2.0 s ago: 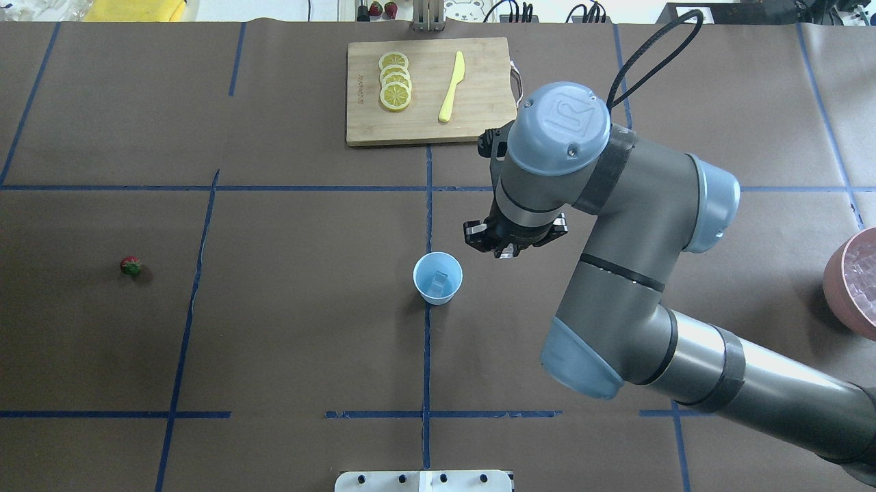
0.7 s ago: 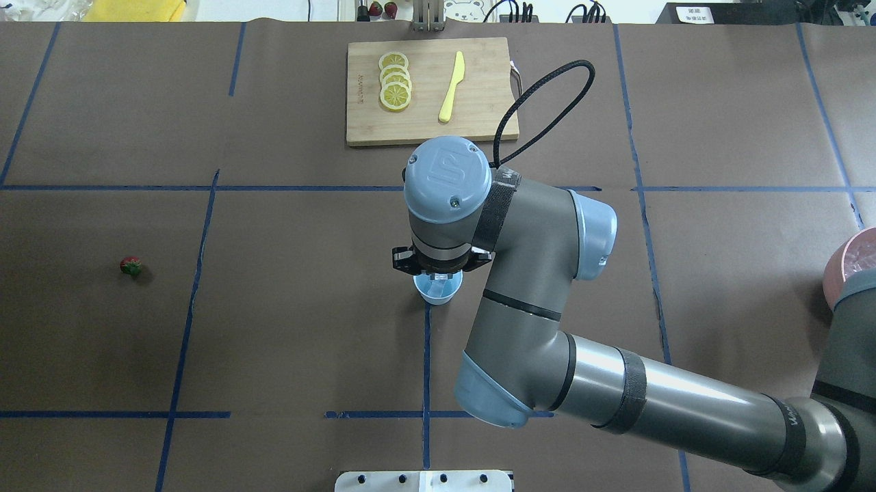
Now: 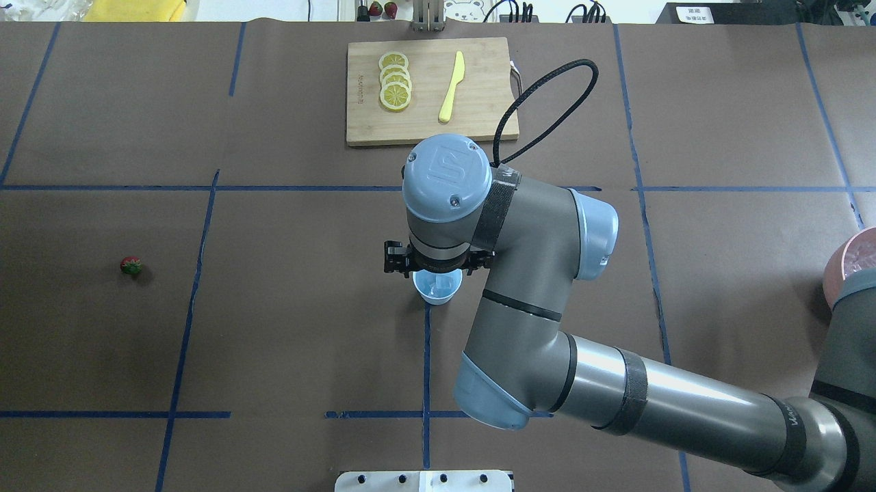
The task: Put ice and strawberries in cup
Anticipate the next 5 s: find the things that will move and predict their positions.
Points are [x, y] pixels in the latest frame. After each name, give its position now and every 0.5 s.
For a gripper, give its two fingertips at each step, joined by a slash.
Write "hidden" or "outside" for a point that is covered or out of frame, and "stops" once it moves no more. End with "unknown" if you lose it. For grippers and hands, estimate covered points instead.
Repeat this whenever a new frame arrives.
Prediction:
red strawberry: [131, 267] [131, 267] [131, 267] [131, 267] [131, 267] [131, 267] [131, 267] [130, 268] [138, 263] [154, 257] [318, 267]
robot's left gripper: outside outside outside/[0, 192] [27, 225]/[81, 223] [82, 263]/[136, 260] [102, 273]/[152, 269] [108, 273]/[155, 270] [122, 274]/[146, 272] [127, 277]/[145, 275] [186, 255]/[208, 253] [318, 276]/[339, 271]
robot's right gripper: [412, 273]/[464, 270] [405, 267]/[463, 266] [453, 218]/[513, 218] [594, 159]/[653, 151] [705, 147]/[761, 132] [723, 148]/[778, 132] [728, 146]/[784, 131] [730, 148]/[786, 133] [736, 145]/[792, 130] [785, 155]/[842, 140] [863, 171]/outside

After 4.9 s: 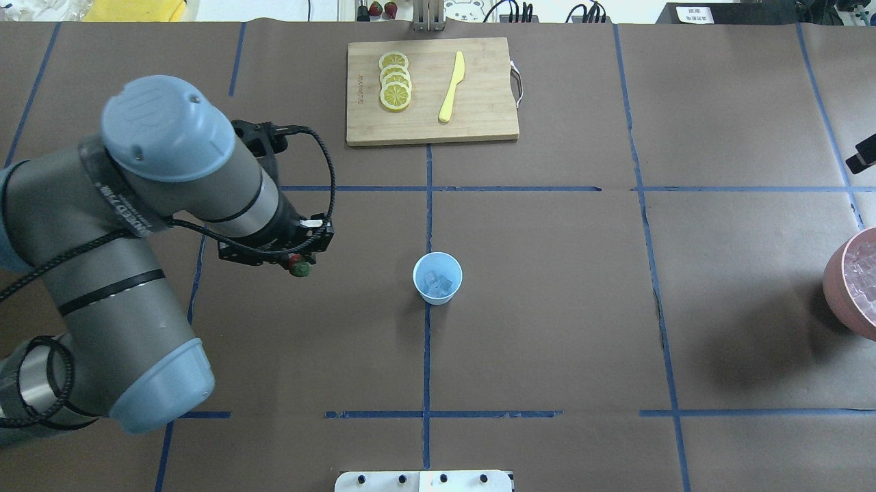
red strawberry: [297, 265] [399, 270] [431, 261] [435, 267] [432, 275] [429, 283] stops
robot's left gripper: [296, 273]/[317, 269] [397, 277]/[416, 272] [423, 268]/[441, 263] [428, 274]/[447, 270] [416, 280]/[460, 270] [405, 273]/[461, 262] [318, 216]/[377, 212] [209, 165]/[267, 167] [89, 134]/[146, 146] outside outside
robot's right gripper: [853, 168]/outside outside outside outside outside outside outside outside outside outside outside

